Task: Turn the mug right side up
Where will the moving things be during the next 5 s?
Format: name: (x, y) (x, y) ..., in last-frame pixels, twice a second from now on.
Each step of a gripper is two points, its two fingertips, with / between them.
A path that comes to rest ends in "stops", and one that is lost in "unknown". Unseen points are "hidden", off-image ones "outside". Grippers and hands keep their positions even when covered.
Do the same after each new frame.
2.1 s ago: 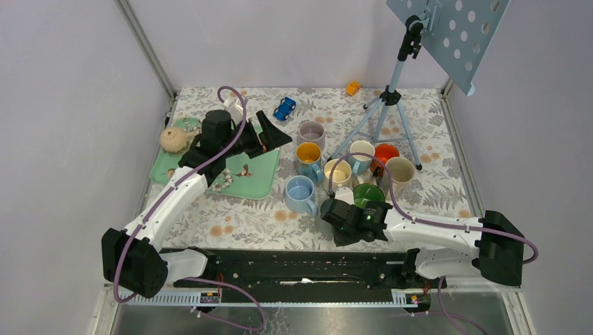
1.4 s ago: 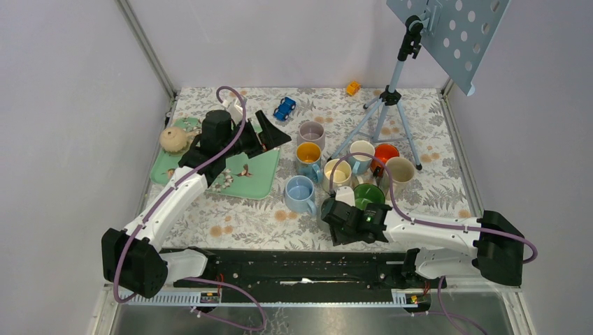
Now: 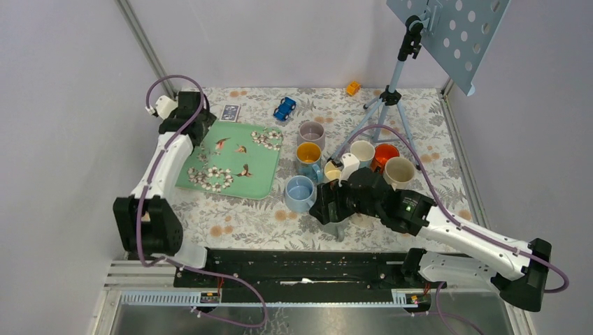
round beige mug: hidden hidden hidden hidden hidden hidden hidden (180, 140) (187, 139) (211, 129) (238, 115)
robot's left gripper: (190, 145)/(205, 123) (190, 147)/(196, 124) (190, 154)/(193, 133) (195, 151)/(196, 140) (194, 158)/(197, 145) (192, 157)/(195, 145) (188, 151)/(191, 140) (190, 145)/(191, 144) (201, 143)/(202, 140) (226, 136)/(227, 134) (245, 126)/(246, 123)
robot's right gripper: (310, 211)/(332, 200) (307, 210)/(328, 198) (309, 209)/(329, 197) (308, 209)/(328, 198) (310, 213)/(330, 202) (311, 214)/(331, 204) (310, 213)/(331, 204) (311, 215)/(331, 206) (309, 212)/(330, 204) (299, 199)/(319, 194) (291, 173)/(306, 171)

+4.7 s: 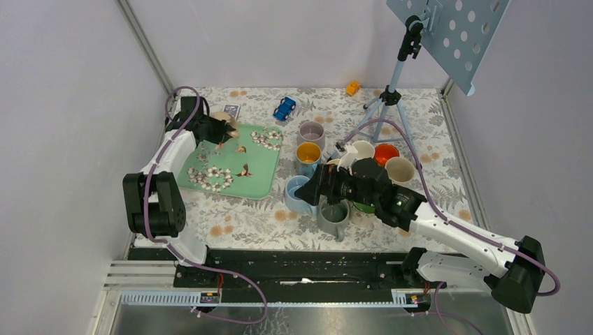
round beige mug: (221, 124) (247, 110) (276, 98) (288, 93) (296, 90) (299, 92) (301, 96) (303, 97) (305, 105) (309, 116) (313, 130)
robot's left gripper: (232, 133)/(233, 130) (255, 122)/(256, 119) (280, 113)/(280, 111) (295, 113)/(295, 110) (298, 110)/(298, 108) (299, 112)/(299, 110) (300, 119)/(301, 117) (302, 120)/(302, 118) (303, 122)/(303, 120) (305, 134)/(307, 127) (301, 145)/(309, 135)
robot's right gripper: (295, 192)/(314, 189) (290, 166)/(304, 164) (291, 144)/(300, 146) (292, 117)/(294, 123) (292, 114)/(291, 118) (292, 117)/(291, 120) (294, 125)/(295, 127) (294, 126)/(295, 128) (295, 127)/(296, 130) (298, 138)/(300, 140) (306, 154)/(309, 155)

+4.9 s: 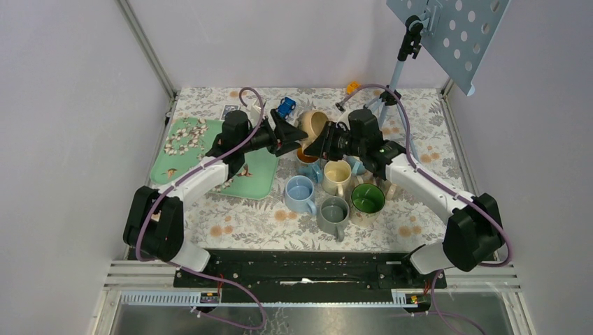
round beige mug: (312, 127) (317, 153) (325, 151) (348, 152) (385, 166) (416, 184) hidden hidden hidden (420, 186) (423, 180)
robot's left gripper: (301, 144)/(308, 134) (303, 147)/(312, 138) (300, 147)/(311, 139) (295, 148)/(307, 139) (294, 148)/(306, 140) (295, 150)/(308, 142) (296, 149)/(308, 142) (296, 152)/(309, 144) stops
robot's right gripper: (304, 152)/(308, 153) (312, 153)/(316, 154) (318, 154)/(322, 154) (339, 152)/(344, 153) (379, 168)/(384, 170) (409, 186)/(415, 188) (408, 198)/(413, 201) (407, 200)/(412, 203) (417, 191)/(421, 195) (418, 188)/(422, 191) (423, 178)/(427, 182)

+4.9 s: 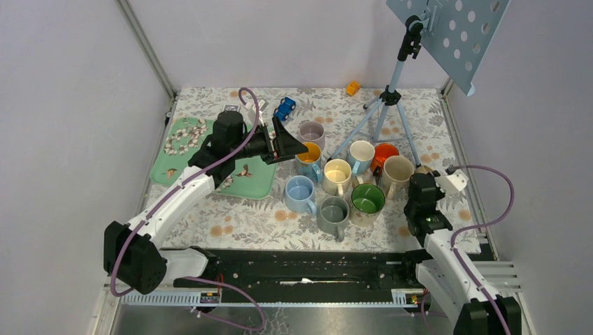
round beige mug: (423, 180) (423, 180) (424, 183) (423, 186) (421, 189) (419, 193) (418, 193) (417, 194) (416, 194) (416, 194) hidden
robot's left gripper: (296, 155)/(308, 149) (296, 155)/(308, 149) (296, 156)/(308, 149) (296, 156)/(308, 149) (296, 156)/(308, 149) (296, 156)/(309, 149) (293, 158)/(307, 152) (280, 153)/(298, 149) (265, 149)/(288, 146) (253, 142)/(277, 139) (247, 137)/(273, 135)
robot's right gripper: (424, 180)/(428, 184) (415, 182)/(419, 186) (408, 191)/(411, 195) (407, 198)/(411, 202) (405, 199)/(415, 208) (406, 185)/(427, 204) (404, 176)/(427, 195) (390, 167)/(412, 182) (356, 154)/(381, 162) (325, 143)/(352, 144) (317, 138)/(341, 137)

